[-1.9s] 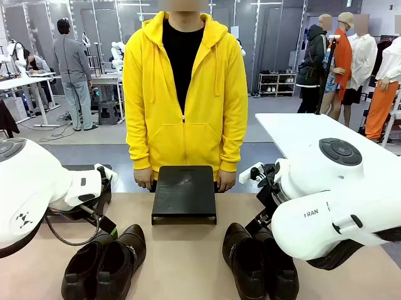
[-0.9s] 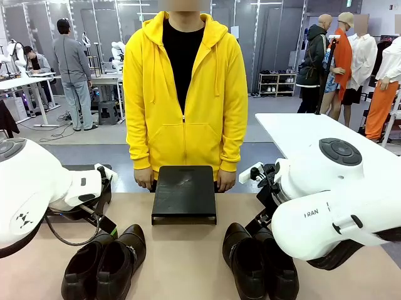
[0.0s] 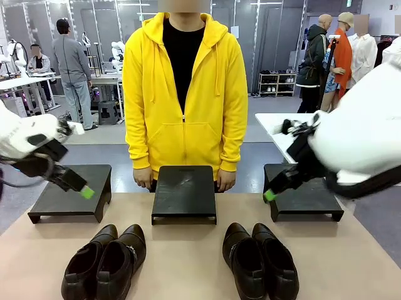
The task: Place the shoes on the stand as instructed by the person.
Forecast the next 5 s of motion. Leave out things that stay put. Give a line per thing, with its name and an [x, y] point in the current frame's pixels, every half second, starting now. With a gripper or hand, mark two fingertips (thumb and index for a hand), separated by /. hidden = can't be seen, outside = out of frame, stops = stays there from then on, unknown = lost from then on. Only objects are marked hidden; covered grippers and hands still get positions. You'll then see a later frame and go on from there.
hand on the left: [152, 184]/[149, 189] [152, 184]/[149, 189] [152, 184]/[150, 189] [154, 184]/[152, 189] [159, 181]/[155, 186] [164, 178]/[160, 183] [164, 167]/[160, 175] [161, 156]/[160, 166] [162, 152]/[163, 165] [162, 150]/[162, 164] [164, 148]/[164, 163]
hand on the right: [218, 186]/[220, 192] [218, 186]/[220, 192] [218, 186]/[220, 192] [219, 186]/[221, 191] [225, 185]/[227, 190] [233, 184]/[234, 189] [228, 182]/[230, 188] [220, 180]/[222, 186] [217, 180]/[219, 186] [215, 183]/[217, 188] [217, 185]/[219, 190]
robot's left gripper: [86, 194]/[67, 187] outside outside outside outside outside stops
robot's right gripper: [294, 187]/[271, 195] [371, 174]/[354, 170] outside/[397, 163] outside outside outside stops

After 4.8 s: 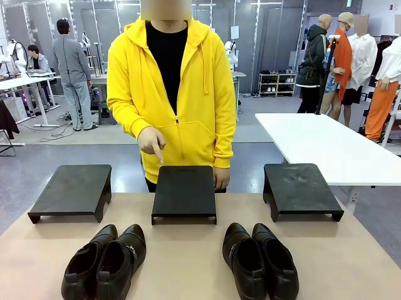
pair of black leather shoes: [104, 264] [104, 264] [104, 264] [104, 264] [104, 264] [104, 264] [104, 264] [104, 264] [104, 264] [103, 264] [104, 241]
hand on the left: [162, 149]/[162, 163] [168, 147]/[167, 162] [173, 145]/[171, 160] [177, 143]/[175, 159] stops
hand on the right: [214, 184]/[216, 190] [221, 185]/[222, 191] [227, 186]/[228, 191] [233, 187]/[234, 192] stops
robot's left gripper: outside outside [36, 172]/[9, 178] [75, 197]/[38, 193] [87, 221]/[47, 220] [100, 250]/[62, 251] [112, 259]/[76, 261] [114, 266]/[87, 268] [110, 269]/[90, 270] [101, 271]/[97, 271] [99, 259]/[96, 259]

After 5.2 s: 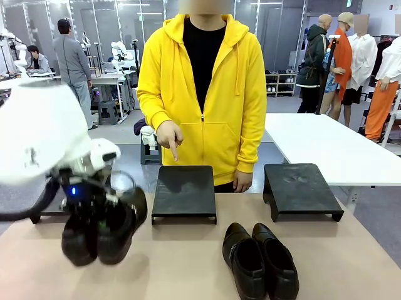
pair of black leather shoes: [105, 225] [115, 193] [115, 195] [124, 193] [147, 182] [166, 176] [177, 178] [181, 181] stops
hand on the left: [179, 144]/[176, 161] [179, 143]/[175, 159] [179, 140]/[176, 155] [180, 136]/[177, 149] [182, 130]/[179, 142] [181, 127]/[178, 139] [178, 129]/[175, 142] [177, 131]/[174, 145] [177, 132]/[174, 147] stops
robot's left gripper: [101, 230]/[99, 230] [114, 194]/[111, 194] [113, 197]/[111, 197] [119, 197]/[116, 197] [148, 184]/[146, 184] [167, 179]/[165, 179] [178, 182]/[176, 181] [181, 184]/[179, 184] [182, 186]/[180, 186] [190, 184]/[172, 183] [192, 182]/[171, 181]

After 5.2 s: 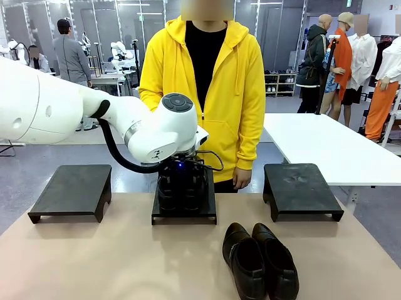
hand on the left: [175, 134]/[172, 149] [169, 162]/[166, 172] [168, 171]/[165, 178] [169, 174]/[165, 181] [169, 178]/[165, 184] [170, 177]/[166, 183] [172, 176]/[169, 182] [174, 174]/[170, 180] [164, 172]/[161, 178] [144, 163]/[137, 171] [116, 148]/[104, 161]
hand on the right: [234, 184]/[235, 189] [235, 185]/[236, 190] [236, 186]/[238, 191] [238, 187]/[240, 192] [240, 187]/[242, 193] [239, 188]/[241, 193] [241, 188]/[242, 193] [241, 190]/[243, 194] [232, 190]/[234, 194] [224, 187]/[226, 192] [217, 184]/[220, 189]
robot's left gripper: [193, 180]/[170, 180] [192, 181]/[171, 181] [192, 181]/[171, 181] [192, 177]/[170, 176] [173, 154]/[149, 156] [101, 149]/[80, 158] [26, 170]/[15, 189] outside outside outside outside

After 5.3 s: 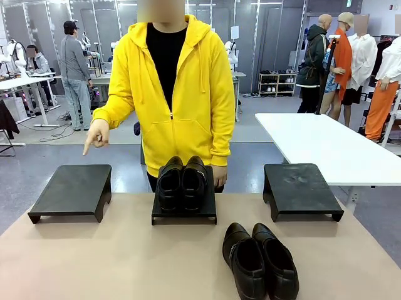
hand on the left: [99, 139]/[84, 155] [100, 141]/[85, 157] [100, 139]/[85, 156] [104, 137]/[88, 154] [108, 136]/[92, 152] [110, 135]/[94, 151] stops
hand on the right: [213, 182]/[216, 187] [212, 184]/[215, 190] [211, 186]/[213, 191] [214, 186]/[216, 192] [218, 185]/[219, 190] [222, 185]/[223, 190] [225, 186]/[226, 191] [228, 187]/[229, 192] stops
robot's left gripper: outside outside outside outside [29, 193]/[12, 209] [105, 174]/[79, 186] [171, 174]/[141, 183] [235, 198]/[202, 202] [251, 211]/[218, 212] stops

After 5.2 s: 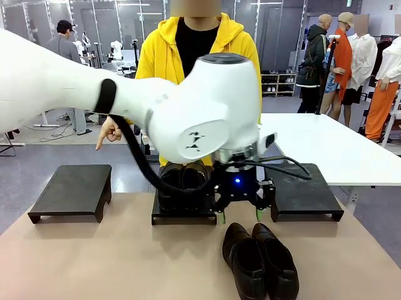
pair of black leather shoes: [261, 262] [261, 262] [261, 262] [261, 262] [260, 262] [260, 261] [259, 255] [255, 234] [246, 217] [228, 204] [213, 194]
robot's left gripper: [257, 217]/[224, 218] [274, 231]/[241, 232] [278, 251]/[248, 252] [278, 265]/[251, 266] [269, 270]/[254, 270] [264, 271]/[262, 272] [266, 258]/[263, 258] [255, 220]/[252, 220] [255, 223]/[252, 223] [254, 223]/[251, 222] [198, 194]/[195, 194]

